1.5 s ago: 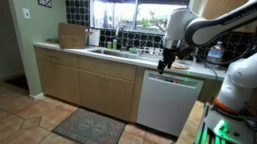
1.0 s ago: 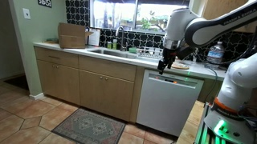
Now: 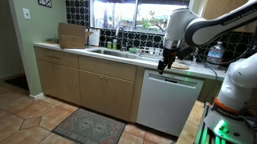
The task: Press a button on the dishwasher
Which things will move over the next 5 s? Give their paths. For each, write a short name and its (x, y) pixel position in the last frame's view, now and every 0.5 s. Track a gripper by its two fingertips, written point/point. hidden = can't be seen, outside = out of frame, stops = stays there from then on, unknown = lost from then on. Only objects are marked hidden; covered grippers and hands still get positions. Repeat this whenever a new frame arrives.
gripper: (168, 68)/(161, 74) (168, 68)/(161, 74) (168, 68)/(161, 74) (168, 68)/(161, 74) (168, 68)/(161, 74) (168, 68)/(161, 74) (168, 68)/(161, 74) (170, 66)/(162, 72) (174, 67)/(168, 74) (175, 65)/(171, 73) (173, 67)/(169, 75)

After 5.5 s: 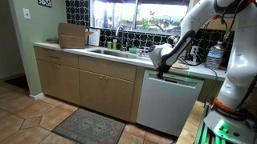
gripper: (167, 72)/(163, 78) (162, 76)/(160, 78) (159, 76)/(159, 76) (159, 76)/(159, 76) (159, 76)/(159, 76) (159, 76)/(159, 76) (158, 76)/(158, 76) (156, 77)/(156, 77) (154, 77)/(154, 77) stops

